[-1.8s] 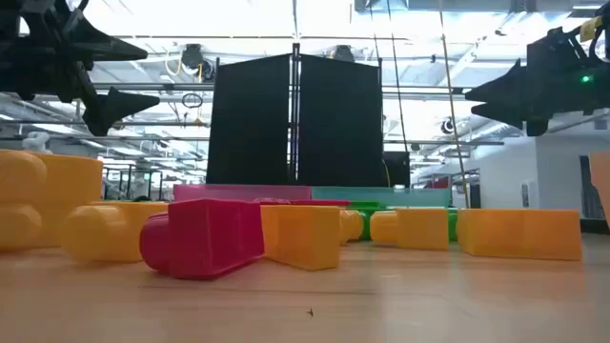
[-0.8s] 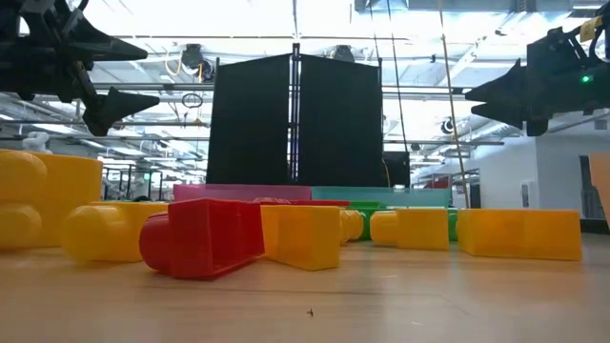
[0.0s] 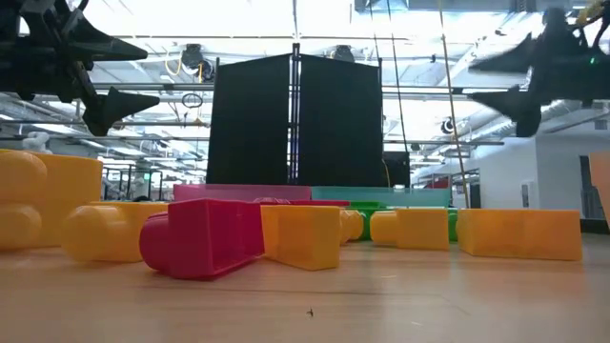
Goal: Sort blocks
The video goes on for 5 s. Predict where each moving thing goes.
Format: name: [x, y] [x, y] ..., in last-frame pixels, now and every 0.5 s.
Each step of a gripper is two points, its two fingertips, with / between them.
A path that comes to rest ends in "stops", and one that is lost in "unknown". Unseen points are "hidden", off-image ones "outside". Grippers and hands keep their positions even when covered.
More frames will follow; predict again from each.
small green block: [437, 225] [437, 225] [437, 225] [435, 224] [429, 219] [432, 224] [403, 184] [386, 160] hidden hidden hidden
robot's left gripper: [157, 103]/[144, 59] [158, 58]/[140, 4] [147, 22]/outside [147, 21]/outside [147, 23]/outside [147, 23]/outside [147, 29]/outside [149, 57]/[141, 7] [148, 67]/[145, 20] [148, 71]/[147, 24] [151, 72]/[149, 25]
robot's right gripper: [474, 55]/[472, 84] outside [425, 103]/[426, 119] [441, 174]/[434, 177] [445, 244]/[434, 234] [431, 237]/[425, 232] [405, 198]/[406, 197] [376, 151]/[386, 153] [368, 139]/[389, 145] [356, 61]/[363, 97] [433, 77]/[427, 118]

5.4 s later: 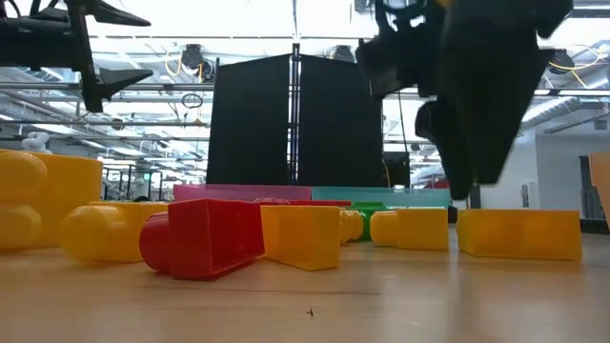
large yellow block: [518, 234] [529, 211] [545, 210] hidden hidden hidden hidden hidden hidden hidden hidden
small yellow block: [411, 229] [411, 229] [411, 229] [405, 228] [400, 228] stops
robot's left gripper: [153, 69]/[149, 21] [153, 69]/[149, 22] [153, 69]/[149, 22] [153, 69]/[149, 21] [153, 69]/[149, 21] [153, 70]/[149, 22] [153, 71]/[150, 24] [153, 72]/[151, 26] [156, 77]/[152, 30] [156, 111]/[153, 65] [156, 113]/[155, 70]
robot's right gripper: [476, 195]/[458, 203] [510, 259]/[495, 243] [490, 246]/[487, 240] [414, 129]/[417, 134] outside outside [559, 32]/[569, 68] [369, 114]/[380, 122] [385, 178]/[395, 182] [385, 204]/[394, 206] [378, 239]/[385, 238]

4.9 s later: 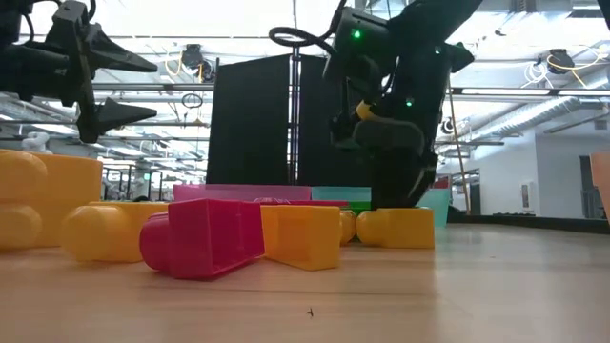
long green block: [375, 224] [379, 177] [356, 81] [362, 130] [373, 155] hidden hidden hidden hidden hidden hidden
green block: [365, 216] [365, 216] [365, 216] [365, 216] [365, 216] [365, 216] [365, 216] [366, 216] [394, 219] [390, 221] [374, 220]
robot's left gripper: [156, 113]/[155, 70] [156, 111]/[155, 68] [156, 110]/[157, 67] [155, 106]/[158, 66] [157, 100]/[156, 55] [151, 15]/outside [152, 32]/outside [152, 61]/[136, 12] [153, 63]/[138, 16] [153, 68]/[142, 24] [152, 69]/[142, 25]
robot's right gripper: [376, 240]/[387, 238] [379, 180]/[387, 184] [349, 82]/[359, 91] [361, 132]/[371, 134] [358, 164]/[378, 168] [330, 104]/[342, 121] [371, 137]/[361, 141] [379, 190]/[358, 185] [390, 232]/[378, 226] [383, 207]/[383, 207] [349, 129]/[349, 130]

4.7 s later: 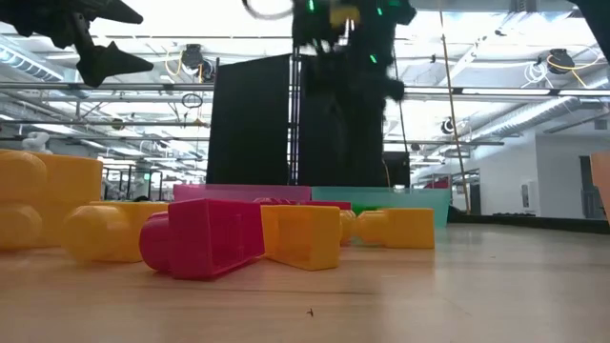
green block: [376, 220] [373, 220] [373, 220] [367, 218] [355, 147] [360, 154] hidden hidden hidden hidden hidden
red block: [324, 216] [324, 216] [324, 216] [314, 216] [312, 216] [312, 216] [312, 216] [312, 216] [312, 216] [312, 211] [276, 132]
robot's left gripper: [153, 68]/[142, 24] [151, 73]/[140, 31] [146, 85]/[137, 45] [145, 85]/[138, 44] [146, 86]/[141, 46] [148, 95]/[149, 62] [147, 97]/[149, 63] [144, 103]/[145, 72] stops
robot's right gripper: [344, 158]/[344, 158] [378, 142]/[367, 145] [391, 203]/[368, 198] [377, 232]/[368, 229] [353, 147]/[350, 147] [359, 153]/[365, 153] [342, 153]/[358, 156] [304, 135]/[300, 139] [307, 212]/[302, 208] [302, 206]/[302, 206] [269, 124]/[270, 124]

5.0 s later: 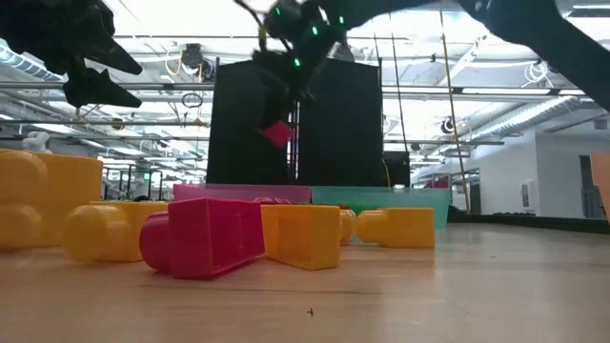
red block: [276, 132] [288, 162] hidden hidden hidden hidden hidden hidden hidden hidden hidden
robot's left gripper: [142, 105]/[142, 74] [142, 105]/[142, 74] [142, 105]/[142, 74] [141, 106]/[140, 74] [139, 108]/[137, 76] [136, 112]/[134, 82] stops
robot's right gripper: [269, 124]/[270, 124] [276, 149]/[278, 150] [240, 128]/[249, 134] [191, 130]/[216, 139] [186, 186]/[218, 192] [201, 205]/[211, 207] [203, 191]/[206, 192] [187, 184]/[217, 189] [201, 197]/[229, 199] [207, 216]/[233, 216] [216, 219]/[231, 219]

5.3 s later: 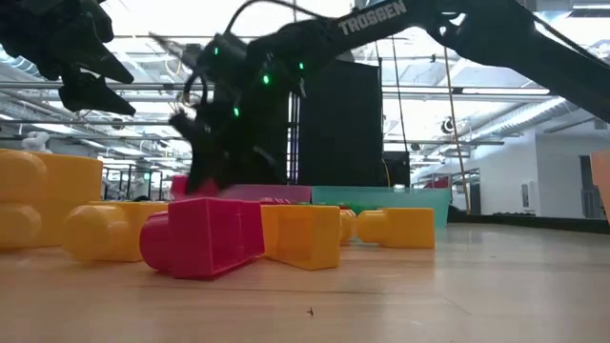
red block: [194, 189] [237, 163] hidden hidden hidden hidden hidden hidden hidden hidden hidden
red block: hidden hidden hidden hidden hidden hidden hidden [259, 185] [258, 164] hidden hidden
robot's right gripper: [195, 183]/[211, 186] [239, 161]/[252, 164] [251, 172]/[278, 177] [243, 115]/[252, 131] [285, 175]/[260, 174] [291, 205]/[269, 202] [264, 212]/[259, 210] [266, 204]/[265, 204] [264, 145]/[264, 145] [274, 154]/[282, 154] [277, 116]/[289, 125]

